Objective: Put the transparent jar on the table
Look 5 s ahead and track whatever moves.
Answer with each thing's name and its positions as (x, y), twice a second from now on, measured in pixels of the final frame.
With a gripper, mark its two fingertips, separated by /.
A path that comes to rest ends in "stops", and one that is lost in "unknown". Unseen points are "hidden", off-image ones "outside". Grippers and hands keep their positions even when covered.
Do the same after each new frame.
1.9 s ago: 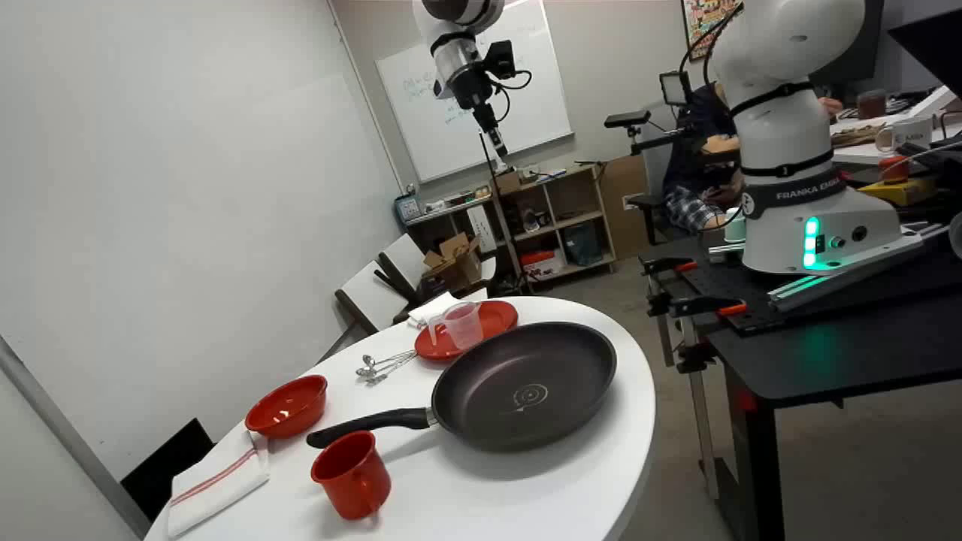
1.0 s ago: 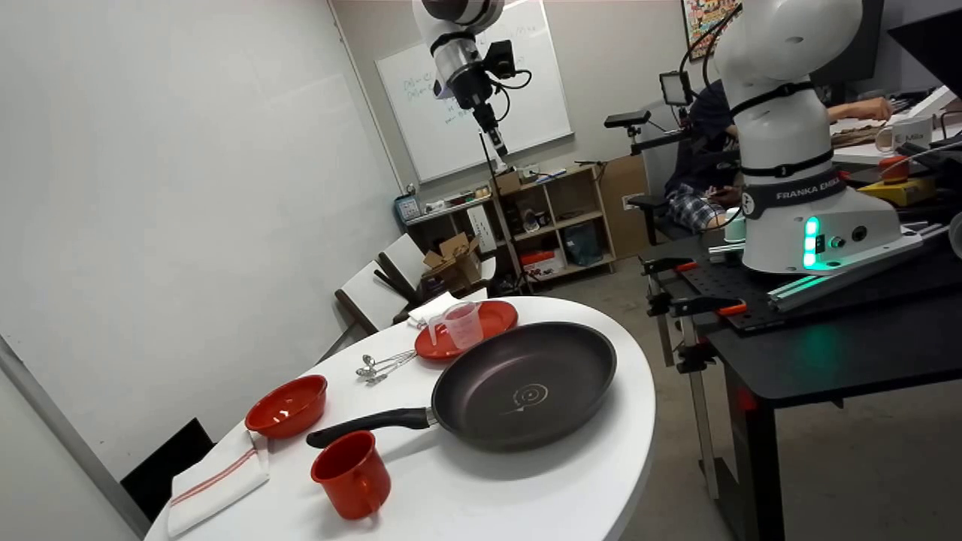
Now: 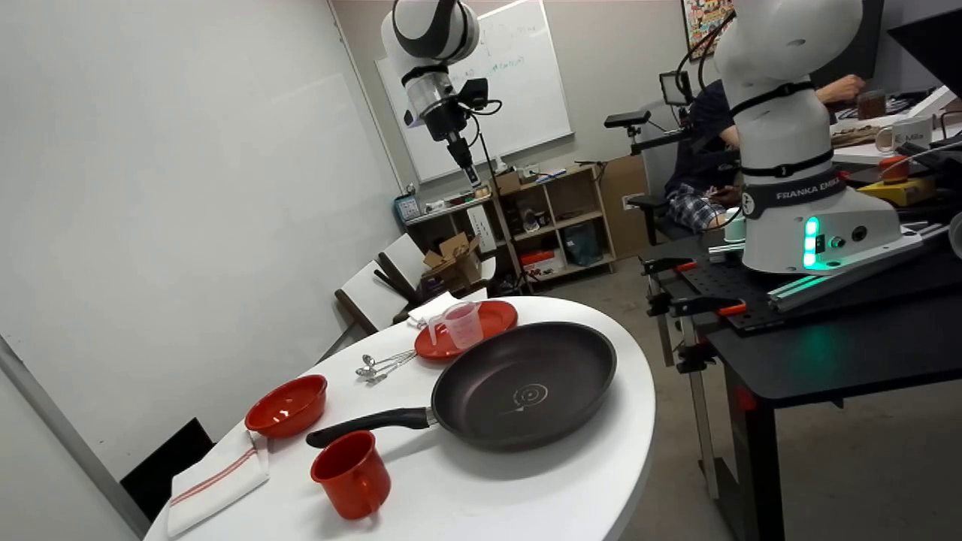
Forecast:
transparent plastic measuring jar: (460, 326) (460, 326) (460, 326) (460, 326) (460, 326) (460, 326) (460, 326) (460, 326) (462, 324) (467, 319) (453, 304)
gripper: (475, 186)/(475, 185) (468, 217)/(471, 221) (461, 240)/(461, 246) (453, 262)/(450, 268) (445, 278)/(442, 285) (446, 286)/(441, 291) (455, 298)/(451, 303) (468, 305)/(464, 311) (473, 309)/(471, 311) (473, 310)/(473, 310) (458, 294)/(458, 295)

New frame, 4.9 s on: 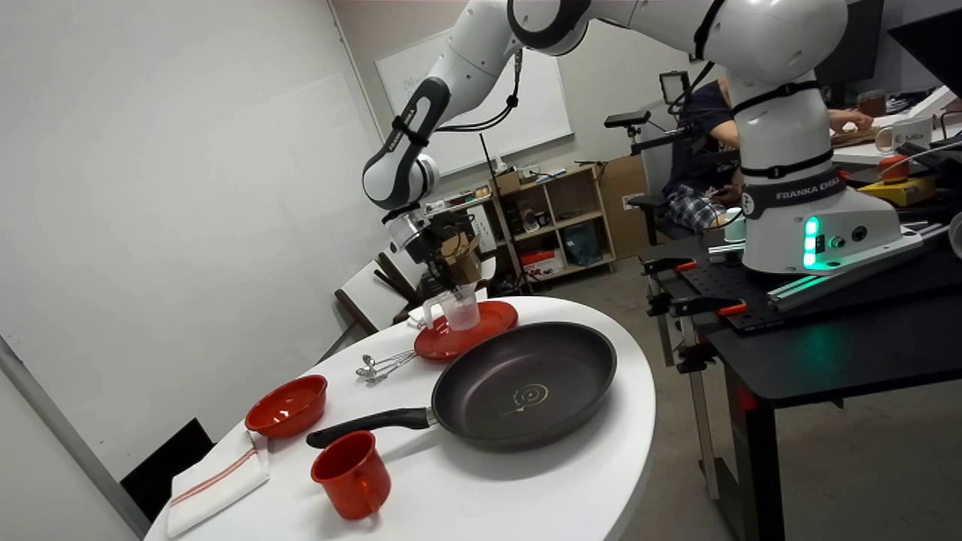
transparent plastic measuring jar: (457, 308) (427, 275) (412, 257) (423, 240) (437, 232) (456, 235) (481, 243) (501, 254) (515, 276) (527, 294) (533, 299)
gripper: (463, 299)/(462, 299) (430, 264)/(430, 264) (413, 246)/(413, 246) (423, 231)/(423, 231) (436, 224)/(436, 224) (455, 226)/(455, 226) (480, 233)/(480, 234) (504, 243)/(504, 243) (525, 258)/(525, 258) (535, 286)/(535, 287) (542, 291)/(541, 292)

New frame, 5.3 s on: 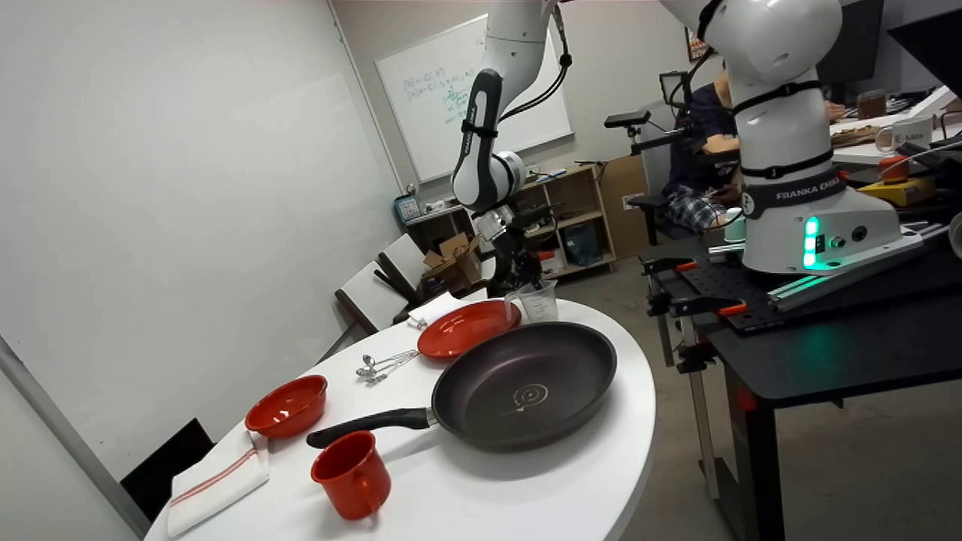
transparent plastic measuring jar: (537, 302) (531, 285) (526, 264) (533, 273) (545, 284) (552, 294) (554, 304) stops
gripper: (543, 292)/(543, 293) (537, 262)/(536, 263) (535, 254)/(534, 254) (541, 263)/(541, 263) (552, 272)/(552, 273) (560, 284)/(559, 285) (561, 294)/(560, 295) (563, 295)/(561, 297) (562, 281)/(551, 290) (536, 241)/(522, 251) (509, 202)/(500, 205)

